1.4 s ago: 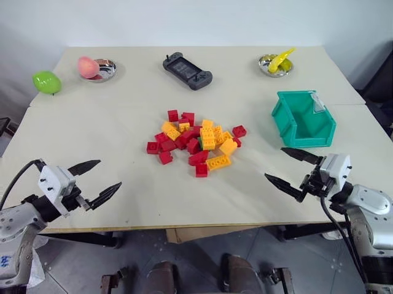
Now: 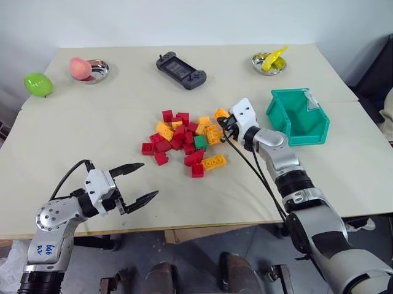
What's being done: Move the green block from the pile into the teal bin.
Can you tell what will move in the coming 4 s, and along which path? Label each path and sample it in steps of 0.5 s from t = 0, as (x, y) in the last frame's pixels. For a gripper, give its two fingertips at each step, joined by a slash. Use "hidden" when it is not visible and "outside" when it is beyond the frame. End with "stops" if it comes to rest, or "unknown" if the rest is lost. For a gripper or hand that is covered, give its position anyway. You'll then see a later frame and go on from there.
green block: (200, 143) hidden (201, 144) (200, 144) (196, 142) (195, 140) (211, 135) (292, 101) (298, 108)
rounded red block: (194, 158) (185, 160) (189, 160) (190, 159) (185, 158) (176, 162) stops
left gripper: (145, 164)/(159, 191) (141, 164)/(157, 189) (138, 165)/(154, 190) (138, 163)/(154, 188) (138, 163)/(154, 187) (138, 162)/(154, 187) (147, 160)/(162, 185) (176, 133)/(194, 159) (176, 132)/(194, 156)
right gripper: (220, 119)/(217, 121) (179, 140)/(174, 144) (224, 148)/(218, 163) (224, 145)/(215, 163) (206, 138)/(192, 153) (193, 130)/(182, 148) (217, 132)/(206, 142) (300, 105)/(284, 109) (318, 97)/(294, 105)

